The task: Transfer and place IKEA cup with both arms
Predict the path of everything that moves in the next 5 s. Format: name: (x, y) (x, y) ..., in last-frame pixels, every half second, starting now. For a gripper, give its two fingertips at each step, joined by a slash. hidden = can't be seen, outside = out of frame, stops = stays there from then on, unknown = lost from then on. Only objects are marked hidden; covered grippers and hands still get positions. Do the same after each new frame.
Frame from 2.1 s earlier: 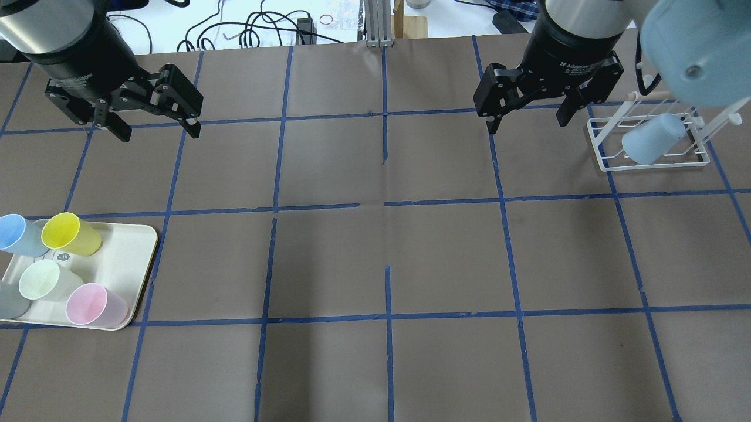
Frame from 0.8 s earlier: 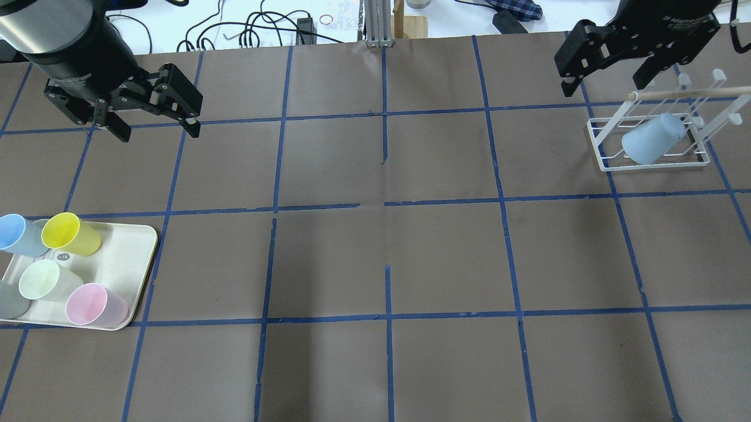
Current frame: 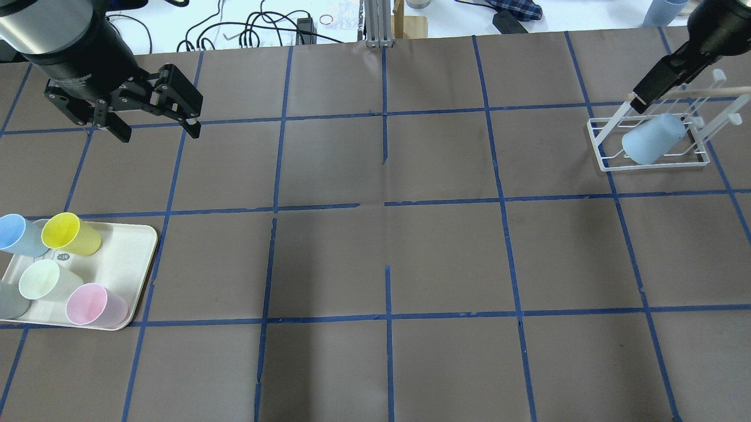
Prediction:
light blue cup: (652, 140) (652, 140) (652, 140) (652, 140) (652, 140) (652, 140) (652, 140) (656, 135) (671, 124) (669, 122) (637, 129)
robot's left gripper: (132, 136)/(195, 132) (132, 136)/(196, 132) (132, 137)/(196, 133) (133, 138)/(196, 134) (133, 137)/(197, 133) (133, 138)/(197, 134) (133, 139)/(197, 135) (133, 138)/(197, 134) (134, 137)/(197, 133) (137, 138)/(200, 133) (146, 157)/(201, 140)
robot's right gripper: (636, 107)/(681, 80) (657, 122)/(692, 95) (659, 132)/(690, 107) (654, 136)/(683, 113) (647, 137)/(676, 114) (644, 139)/(672, 117) (645, 139)/(667, 121) (650, 133)/(670, 117) (664, 120)/(686, 103) (680, 113)/(703, 96) (639, 119)/(658, 109)

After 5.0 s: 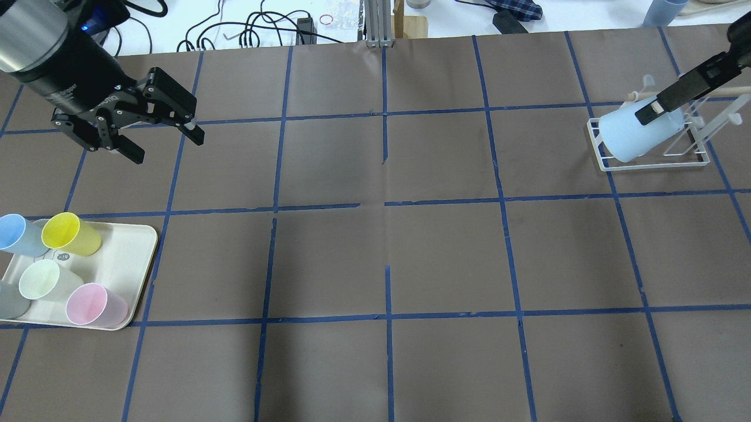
light blue cup: (640, 129) (574, 142) (537, 136) (490, 122) (454, 116) (441, 129) (434, 138) stops
robot's left gripper: (145, 156)/(201, 140) (203, 178)/(238, 141) (300, 183)/(307, 129) (385, 198)/(386, 136) (408, 194)/(404, 131) (415, 193)/(411, 130) (427, 186)/(420, 122) (430, 182)/(424, 127) (434, 184)/(433, 150) (436, 170)/(436, 167) (435, 169)/(435, 165)
robot's right gripper: (641, 119)/(660, 108) (580, 122)/(594, 134) (546, 104)/(553, 138) (501, 85)/(503, 128) (464, 87)/(467, 131) (453, 100)/(456, 143) (444, 108)/(449, 151) (443, 108)/(448, 151) (443, 107)/(448, 150) (443, 110)/(447, 149) (453, 88)/(460, 149)

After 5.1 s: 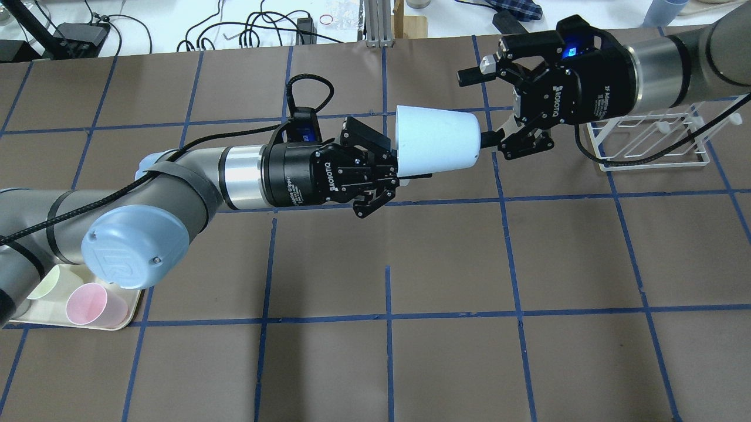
light blue cup: (437, 141) (374, 154) (302, 194) (215, 215) (148, 220) (119, 220) (118, 225) (120, 227) (124, 230) stops
robot's left gripper: (434, 168)/(434, 164) (372, 175)/(373, 172) (294, 210)/(295, 209) (200, 226)/(202, 225) (132, 219)/(133, 219) (102, 219)/(104, 219) (105, 224)/(106, 225) (108, 227)/(110, 227) (110, 229)/(113, 230) (100, 226)/(120, 228) (97, 186)/(126, 186)
robot's right gripper: (456, 80)/(462, 141) (467, 51)/(472, 108) (473, 89)/(486, 136) (498, 147)/(533, 172) (539, 171)/(591, 177) (541, 170)/(609, 171) (556, 186)/(631, 186) (544, 148)/(613, 147) (537, 93)/(604, 92) (523, 96)/(588, 94) (517, 109)/(582, 105)

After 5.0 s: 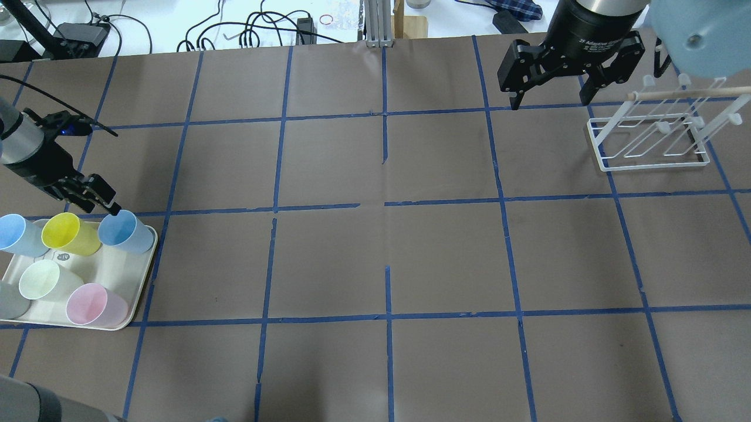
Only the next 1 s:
robot's left gripper: (96, 188)/(124, 188) (155, 138)/(202, 136) (180, 139)/(242, 135)

